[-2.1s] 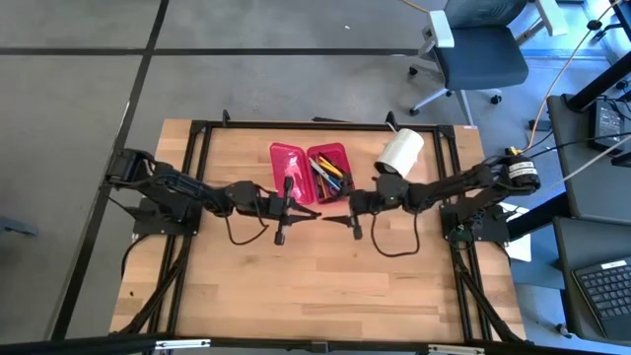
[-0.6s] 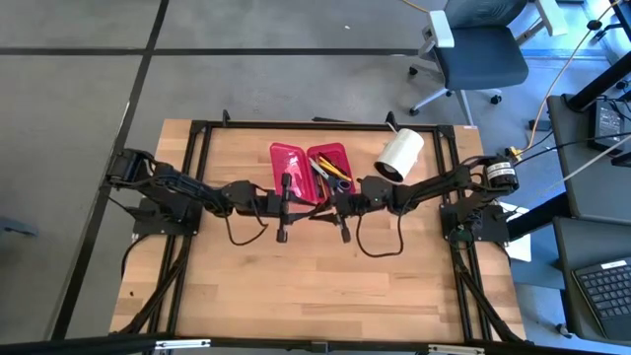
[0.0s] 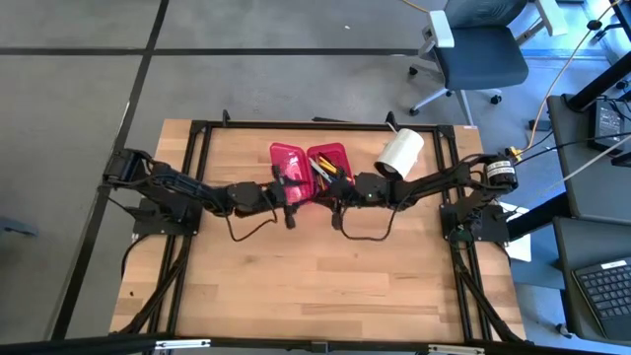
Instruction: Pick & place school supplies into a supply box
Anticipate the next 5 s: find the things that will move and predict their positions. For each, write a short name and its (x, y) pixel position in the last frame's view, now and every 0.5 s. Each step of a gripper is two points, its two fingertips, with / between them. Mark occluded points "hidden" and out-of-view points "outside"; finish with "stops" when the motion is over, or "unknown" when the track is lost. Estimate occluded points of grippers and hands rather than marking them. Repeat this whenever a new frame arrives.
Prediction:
pink plastic supply box: (312, 174) (312, 174) (313, 174) (313, 174) (313, 174) (313, 174) (315, 173) (319, 172) (325, 171) (334, 168) (339, 168)
black pen: (310, 200) (326, 181) (332, 174) (331, 174) (330, 175) (329, 176) (330, 176) (331, 176) (333, 177) (338, 178) (339, 178)
robot's left gripper: (312, 184)/(315, 197) (302, 184)/(305, 195) (302, 187)/(305, 198) (302, 187)/(305, 198) (277, 187)/(282, 196) (263, 187)/(270, 194) (276, 178)/(282, 186) (287, 167)/(293, 175) (298, 166)/(303, 174) (313, 155)/(317, 163) (326, 161)/(330, 169)
robot's right gripper: (311, 199)/(311, 196) (328, 180)/(329, 178) (339, 176)/(341, 174) (337, 180)/(339, 178) (337, 182)/(340, 177) (336, 182)/(340, 176) (336, 182)/(340, 176) (331, 179)/(335, 173) (334, 164)/(338, 157) (360, 167)/(364, 160) (367, 175)/(371, 167)

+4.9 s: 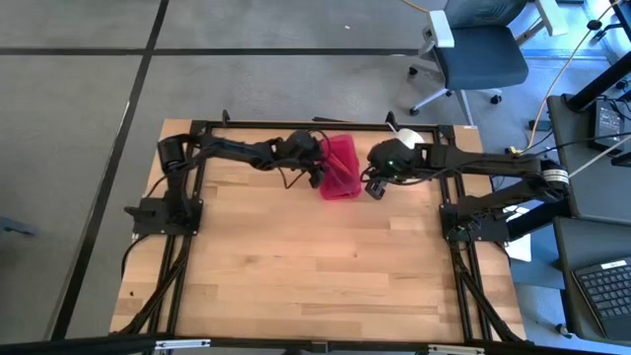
robot's left gripper: (325, 160)/(329, 169) (328, 161)/(330, 170) (325, 160)/(327, 170) (323, 161)/(324, 171) (323, 158)/(324, 167) (308, 165)/(308, 175) (287, 194)/(285, 205) (269, 186)/(269, 196) (263, 179)/(263, 189) (255, 174)/(255, 184) (248, 170)/(249, 181)
robot's right gripper: (366, 173)/(370, 166) (367, 175)/(371, 168) (367, 175)/(371, 168) (367, 175)/(371, 168) (367, 175)/(371, 168) (367, 198)/(368, 190) (366, 209)/(365, 200) (371, 212)/(369, 204) (382, 206)/(380, 198) (390, 201)/(389, 193) (399, 202)/(397, 193)

